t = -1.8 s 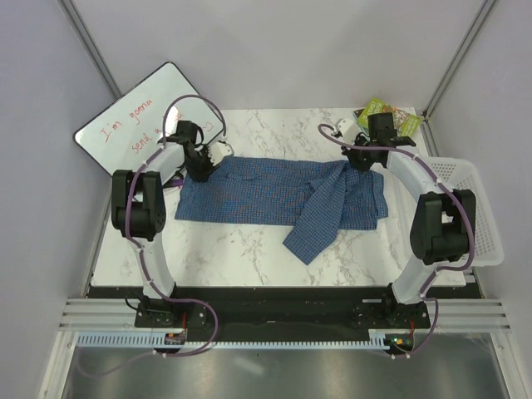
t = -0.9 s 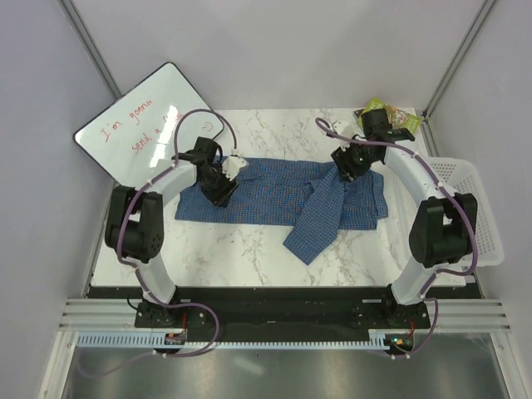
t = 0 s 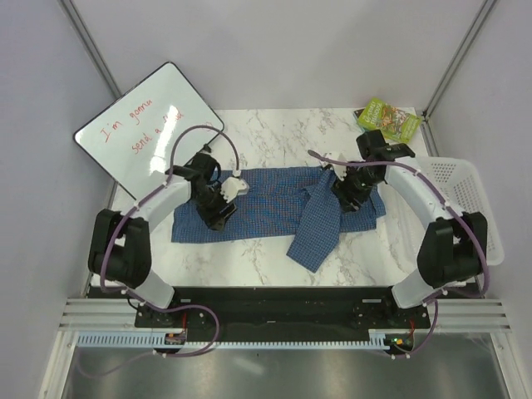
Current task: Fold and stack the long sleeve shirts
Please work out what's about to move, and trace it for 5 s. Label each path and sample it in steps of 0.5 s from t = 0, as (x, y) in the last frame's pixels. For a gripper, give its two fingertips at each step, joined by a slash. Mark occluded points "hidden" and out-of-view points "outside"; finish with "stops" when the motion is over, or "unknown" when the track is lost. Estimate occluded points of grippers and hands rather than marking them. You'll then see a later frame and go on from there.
blue checked long sleeve shirt: (281, 208) (282, 206) (282, 206) (282, 206) (282, 206) (282, 199) (285, 190) (288, 181) (285, 184) (284, 192) (278, 200)
robot's left gripper: (215, 218)/(223, 230) (224, 195)/(234, 211) (221, 199)/(231, 214) (222, 202)/(231, 217) (222, 202)/(231, 217) (217, 164)/(231, 179) (216, 145)/(232, 159) (215, 158)/(231, 170) (215, 164)/(231, 174) (209, 165)/(228, 173) (190, 181)/(209, 180)
robot's right gripper: (341, 212)/(346, 200) (299, 258)/(284, 244) (305, 262)/(289, 252) (297, 248)/(285, 239) (298, 248)/(298, 248) (291, 162)/(291, 162) (326, 98)/(326, 98) (324, 76)/(324, 76) (299, 87)/(299, 87) (296, 115)/(296, 115) (268, 155)/(268, 155)

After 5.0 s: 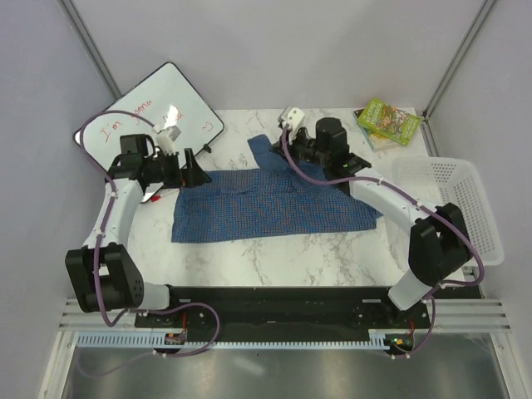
blue checked long sleeve shirt: (278, 200) (278, 202) (278, 203) (278, 203) (278, 202) (278, 202) (278, 202) (278, 202) (278, 202) (278, 199) (279, 211)
robot's left gripper: (192, 180)/(211, 180) (200, 198)/(212, 188) (228, 209)/(239, 192) (243, 199)/(243, 199) (264, 179)/(264, 179) (247, 199)/(247, 199) (235, 193)/(235, 193) (220, 201)/(223, 205) (203, 182)/(214, 193) (203, 197)/(211, 208) (214, 234)/(216, 241)
robot's right gripper: (270, 148)/(270, 148) (252, 199)/(252, 199) (247, 203)/(247, 203) (246, 208)/(248, 204) (290, 157)/(308, 140) (307, 163)/(325, 150) (308, 181)/(325, 167) (315, 190)/(322, 184) (319, 200)/(324, 197) (323, 197)/(327, 195) (331, 202)/(335, 199)

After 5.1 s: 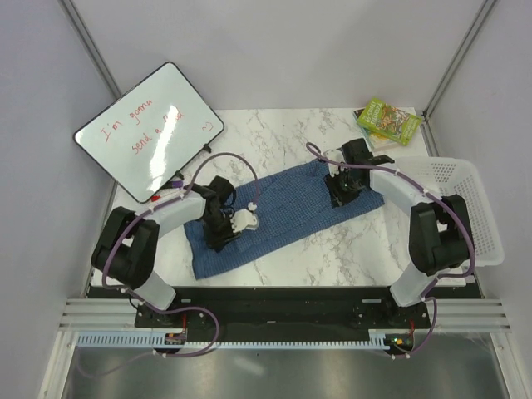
blue checked long sleeve shirt: (279, 214) (268, 212) (253, 209) (260, 206) (273, 202) (283, 196) stops
robot's left gripper: (218, 243)/(220, 250) (219, 214)/(223, 223) (218, 227)/(221, 235) (266, 245)/(268, 252) (248, 208)/(255, 212) (255, 197)/(261, 198) (240, 150)/(253, 171) (248, 250)/(243, 273) (245, 257)/(238, 277) (248, 251)/(242, 270) (251, 262)/(249, 268)
robot's right gripper: (332, 206)/(337, 203) (320, 187)/(323, 184) (306, 161)/(310, 156) (324, 164)/(329, 162) (311, 197)/(314, 195) (304, 174)/(307, 172) (310, 138)/(326, 113) (333, 247)/(330, 236) (337, 266)/(331, 258) (333, 261)/(324, 249) (318, 260)/(313, 255)

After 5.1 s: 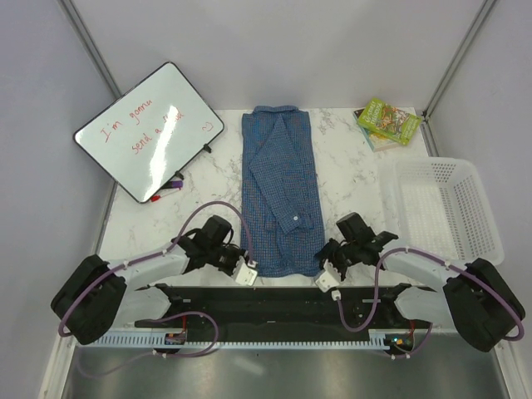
blue checked long sleeve shirt: (282, 194) (282, 203) (282, 185) (282, 171) (282, 169) (282, 169) (282, 173) (281, 190) stops
robot's left gripper: (251, 264)/(250, 267) (253, 264)/(253, 264) (256, 213)/(256, 213) (257, 166)/(257, 166) (251, 169)/(251, 170) (241, 149)/(246, 159) (256, 188)/(259, 189) (253, 221)/(255, 222) (253, 205)/(264, 213) (249, 198)/(259, 203) (270, 199)/(274, 202)
robot's right gripper: (316, 260)/(314, 258) (309, 262)/(309, 262) (303, 211)/(303, 211) (300, 169)/(300, 169) (304, 172)/(304, 170) (314, 149)/(317, 142) (297, 186)/(297, 186) (302, 222)/(302, 222) (288, 218)/(288, 217) (282, 195)/(282, 194) (283, 196)/(285, 195)

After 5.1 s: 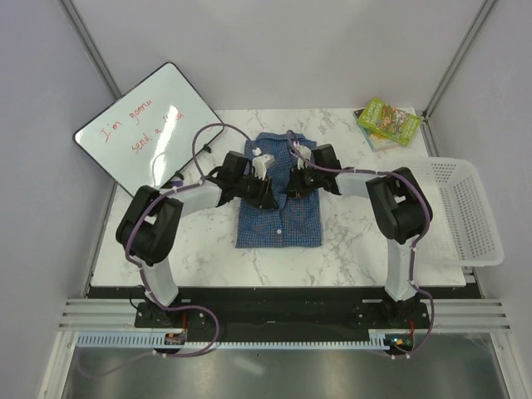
blue checked long sleeve shirt: (279, 191) (279, 190) (279, 188) (278, 187) (278, 187) (278, 186) (278, 186) (284, 219) (277, 238) (277, 236) (277, 241)
robot's left gripper: (273, 204)/(277, 206) (266, 192)/(273, 195) (246, 199)/(252, 201) (243, 196)/(251, 198) (247, 226)/(250, 245) (265, 235)/(264, 254) (272, 234)/(272, 235) (271, 265)/(271, 265) (270, 280)/(270, 280) (273, 238)/(273, 238) (272, 204)/(272, 204)
robot's right gripper: (283, 196)/(285, 195) (290, 173)/(292, 172) (304, 203)/(306, 203) (302, 199)/(305, 197) (273, 196)/(275, 195) (272, 207)/(274, 206) (272, 208)/(273, 207) (274, 200)/(276, 198) (291, 185)/(294, 182) (286, 196)/(287, 194) (287, 198)/(288, 197)

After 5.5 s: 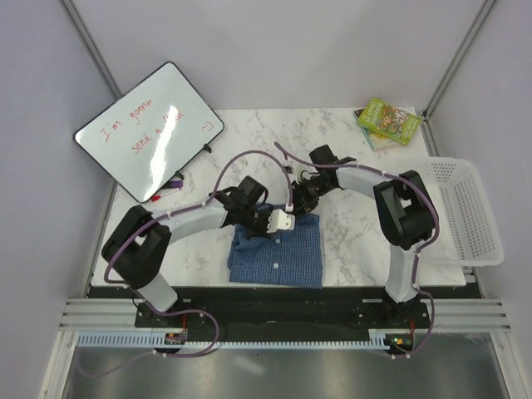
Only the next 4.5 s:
blue checked long sleeve shirt: (276, 247) (274, 266) (274, 266) (274, 263) (275, 256) (276, 252) (277, 249) stops
robot's left gripper: (270, 236)/(270, 236) (271, 243)/(270, 251) (270, 240)/(269, 249) (271, 233)/(271, 233) (272, 218)/(272, 218) (274, 215)/(274, 215) (277, 210)/(277, 210) (262, 187)/(265, 200) (245, 194)/(254, 208) (248, 207)/(256, 216)
robot's right gripper: (290, 217)/(291, 216) (282, 210)/(284, 209) (281, 223)/(281, 223) (283, 229)/(283, 229) (284, 220)/(284, 220) (281, 220)/(281, 220) (280, 220)/(280, 220) (288, 184)/(293, 177) (312, 215)/(320, 202) (312, 224)/(317, 217)

